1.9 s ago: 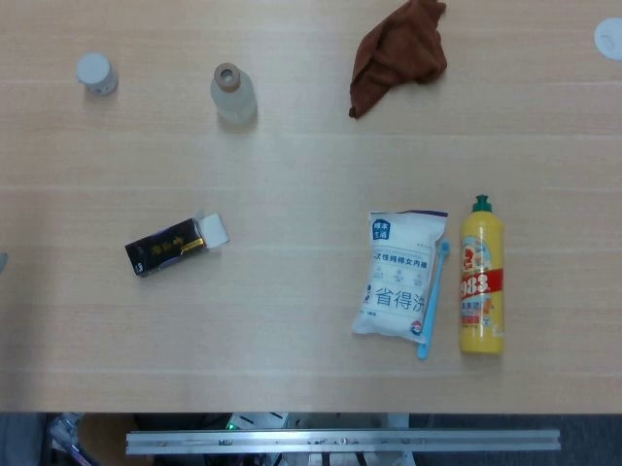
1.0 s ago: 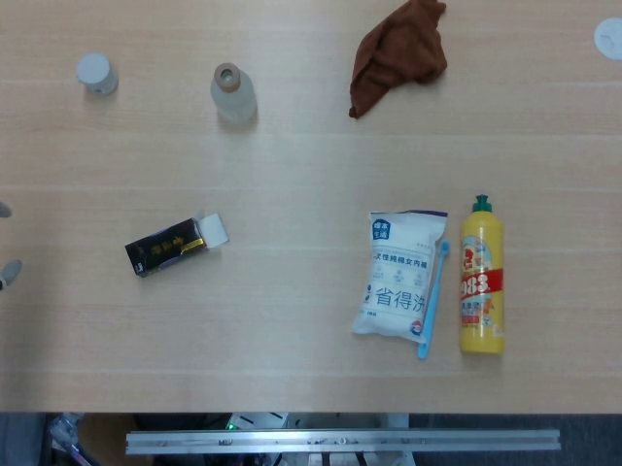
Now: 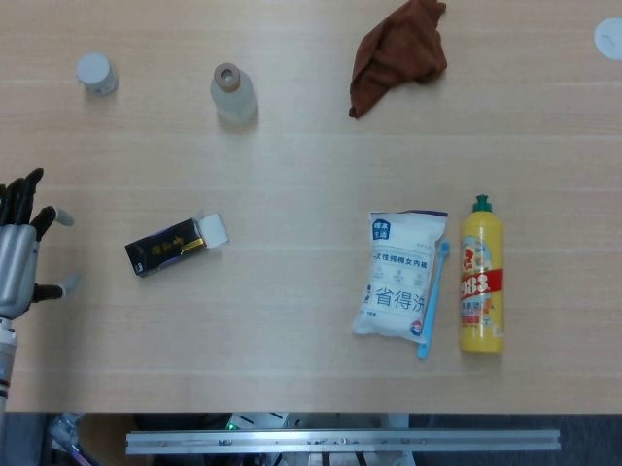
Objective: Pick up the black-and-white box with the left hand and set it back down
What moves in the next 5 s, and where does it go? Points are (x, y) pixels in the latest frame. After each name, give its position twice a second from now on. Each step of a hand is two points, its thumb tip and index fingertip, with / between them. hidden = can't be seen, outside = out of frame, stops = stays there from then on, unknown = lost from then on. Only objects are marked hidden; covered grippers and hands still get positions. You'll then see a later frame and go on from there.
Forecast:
left robot hand: (78, 277)/(72, 223) (123, 277)/(124, 224) (141, 280)/(145, 230) (154, 278)/(157, 230) (152, 273)/(152, 226) (142, 263)/(140, 216) (134, 257)/(133, 210) (136, 256)/(136, 211) (135, 255)/(135, 214) (132, 256)/(132, 219) (131, 255)/(131, 219)

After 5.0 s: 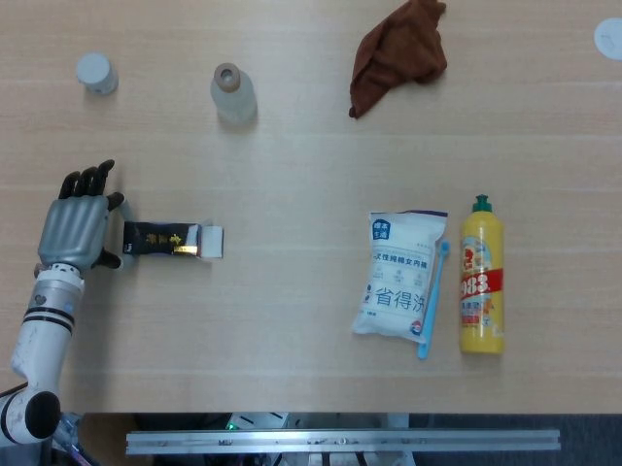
black-and-white box: (172, 239) (163, 218) (140, 193) (122, 188) (122, 171) (104, 164) (96, 176) (118, 212) (136, 239) (145, 253) (145, 254)
left robot hand: (131, 255)/(131, 219) (124, 233)/(125, 196) (108, 211)/(113, 173) (93, 203)/(105, 166) (88, 186)/(102, 148) (71, 182)/(87, 144) (60, 197)/(70, 157) (79, 235)/(77, 194) (93, 260)/(90, 212) (90, 258)/(87, 196) (59, 223)/(53, 163)

